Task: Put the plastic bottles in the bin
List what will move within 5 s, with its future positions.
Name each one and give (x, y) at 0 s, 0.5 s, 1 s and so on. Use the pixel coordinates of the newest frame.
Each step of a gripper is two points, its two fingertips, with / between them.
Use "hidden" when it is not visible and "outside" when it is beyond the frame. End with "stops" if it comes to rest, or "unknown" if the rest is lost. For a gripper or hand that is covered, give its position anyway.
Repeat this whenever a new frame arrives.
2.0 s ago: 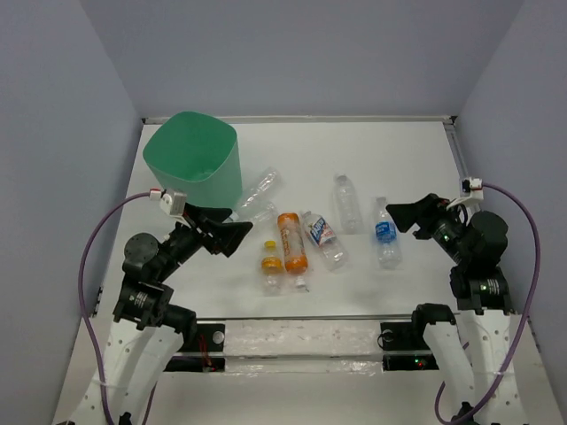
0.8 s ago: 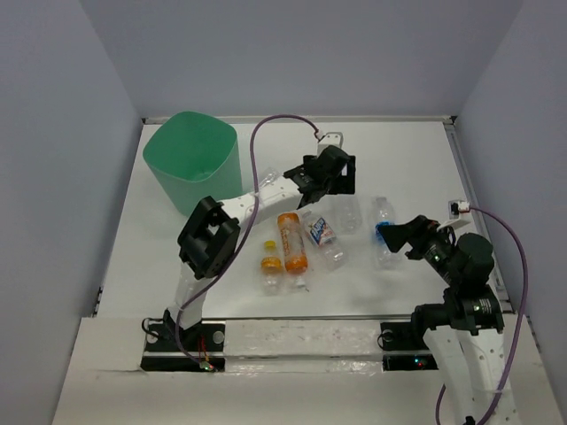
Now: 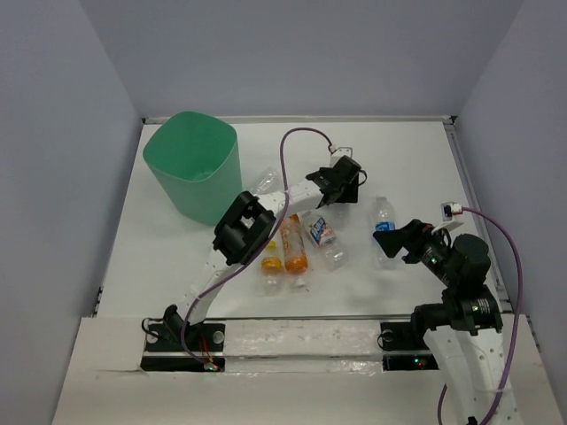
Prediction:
clear bottle with white cap: (344, 202) (346, 164) (176, 82) (182, 136) (204, 180) stops
bottle with blue label: (386, 234) (386, 234) (386, 234) (386, 234) (386, 234) (386, 234) (384, 228) (381, 222) (304, 163) (220, 122) (196, 134)
robot's left gripper: (333, 195)/(352, 196) (343, 156)/(360, 158) (167, 78)/(187, 68) (165, 133)/(186, 123) (158, 122)/(191, 108) (177, 177)/(208, 175) (176, 210)/(205, 210) (182, 215)/(210, 218) (177, 215)/(205, 215) (164, 214)/(192, 210) (167, 213)/(196, 209)
robot's right gripper: (373, 233)/(392, 235) (375, 230)/(394, 234) (372, 231)/(392, 237) (373, 232)/(393, 239) (378, 225)/(400, 235) (376, 208)/(401, 217) (371, 216)/(387, 220) (371, 216)/(389, 219) (308, 159)/(326, 156) (192, 98)/(209, 91) (173, 130)/(199, 116)

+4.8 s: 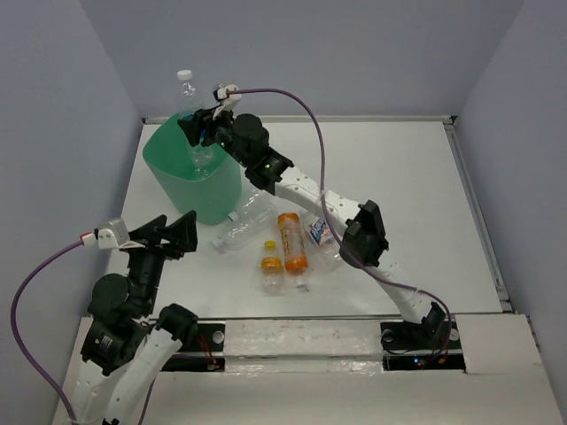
bottle with blue label: (195, 124) (197, 145) (200, 165) stops
small bottle with yellow cap: (272, 267) (272, 267) (272, 267) (269, 265) (265, 263) (263, 252) (253, 223) (222, 190) hidden hidden hidden
bottle with blue, white and orange label: (324, 240) (324, 240) (324, 240) (324, 240) (324, 240) (325, 239) (326, 235) (329, 218) (317, 191) (240, 142) (194, 135)
robot's left gripper: (165, 214)/(193, 209) (179, 208)/(208, 207) (240, 249)/(263, 245) (252, 272)/(278, 268) (253, 267)/(280, 262) (258, 261)/(275, 258) (244, 211)/(261, 208) (188, 127)/(209, 118) (161, 133)/(194, 120) (135, 161)/(168, 148) (144, 169)/(176, 158)
robot's right gripper: (179, 120)/(197, 111) (179, 120)/(205, 105) (288, 182)/(313, 172) (316, 238)/(340, 230) (311, 235)/(336, 226) (311, 233)/(335, 222) (317, 228)/(331, 222) (324, 209)/(340, 204) (305, 183)/(321, 176) (229, 139)/(243, 130) (175, 113)/(189, 104)

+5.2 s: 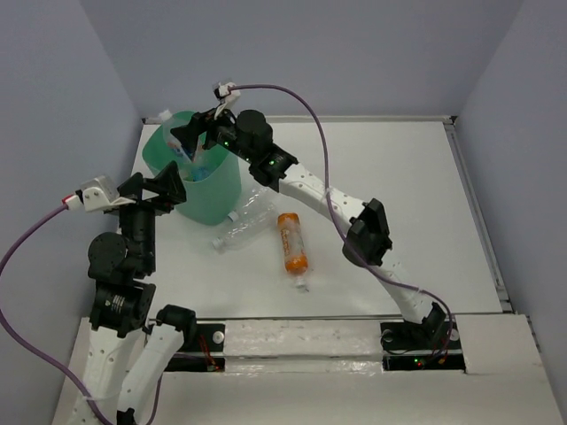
bottle with blue, white and orange label: (183, 143) (187, 168) stops
orange bottle: (293, 249) (293, 249) (293, 249) (292, 237) (289, 208) (230, 137) (199, 136) (182, 146) (168, 150) stops
robot's left gripper: (141, 170)/(173, 159) (165, 163)/(198, 159) (231, 201)/(259, 204) (229, 207)/(259, 210) (215, 193)/(247, 194) (147, 189)/(176, 183) (152, 190)/(182, 184) (187, 187)/(217, 186) (223, 197)/(253, 199) (247, 215)/(275, 223) (256, 209)/(282, 221)
robot's right gripper: (171, 131)/(192, 117) (213, 134)/(234, 121) (282, 215)/(306, 205) (282, 227)/(302, 221) (284, 202)/(304, 196) (210, 91)/(230, 81) (184, 105)/(207, 94) (192, 121)/(216, 106) (288, 138)/(296, 134) (328, 184)/(345, 180) (336, 189)/(353, 184)

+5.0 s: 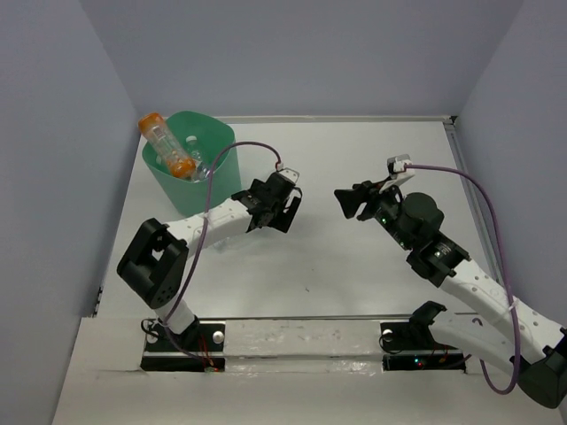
clear bottle with white cap: (246, 227) (249, 237) (260, 242) (266, 197) (189, 120) (184, 124) (198, 148) (203, 158) hidden hidden (211, 163)
robot's left gripper: (255, 209)/(281, 221) (253, 216)/(276, 228) (268, 223)/(288, 234) (264, 173)/(289, 180) (158, 109)/(188, 98) (151, 96)/(177, 84) (163, 115)/(186, 103) (163, 123)/(191, 108) (154, 90)/(186, 75) (194, 116)/(226, 112) (266, 171)/(295, 179)
robot's right gripper: (337, 189)/(354, 184) (335, 191)/(352, 186) (336, 191)/(353, 186) (338, 192)/(355, 187) (334, 195)/(350, 190) (333, 196)/(348, 191) (330, 197)/(346, 192) (326, 199)/(345, 193) (315, 204)/(340, 201) (304, 203)/(328, 201) (339, 194)/(364, 194)

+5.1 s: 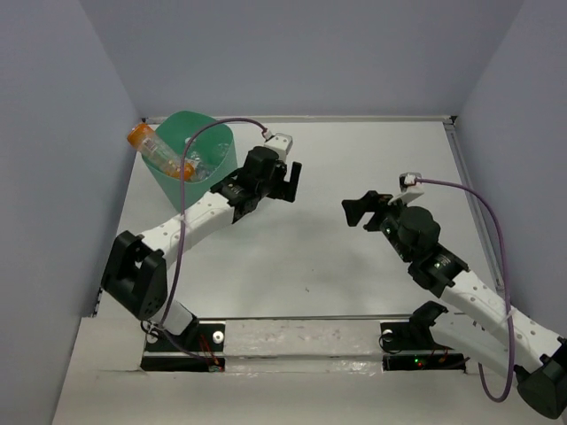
clear bottle with white cap: hidden (258, 194) (260, 194) (270, 187) (194, 92) (197, 121) (194, 135) (195, 144) stops
robot's left gripper: (267, 177)/(295, 186) (272, 174)/(296, 186) (264, 179)/(284, 188) (278, 163)/(295, 169) (160, 50)/(186, 42) (172, 88)/(194, 80) (172, 112)/(193, 102) (166, 116)/(197, 101) (181, 112)/(215, 100) (184, 107)/(218, 101) (157, 180)/(184, 187)
robot's right gripper: (344, 200)/(370, 200) (347, 206)/(372, 206) (342, 211)/(367, 210) (340, 211)/(365, 210) (337, 212)/(361, 211) (335, 213)/(359, 211) (334, 215)/(356, 211) (334, 213)/(356, 210) (333, 214)/(356, 210) (341, 211)/(364, 206) (413, 196)/(434, 185)

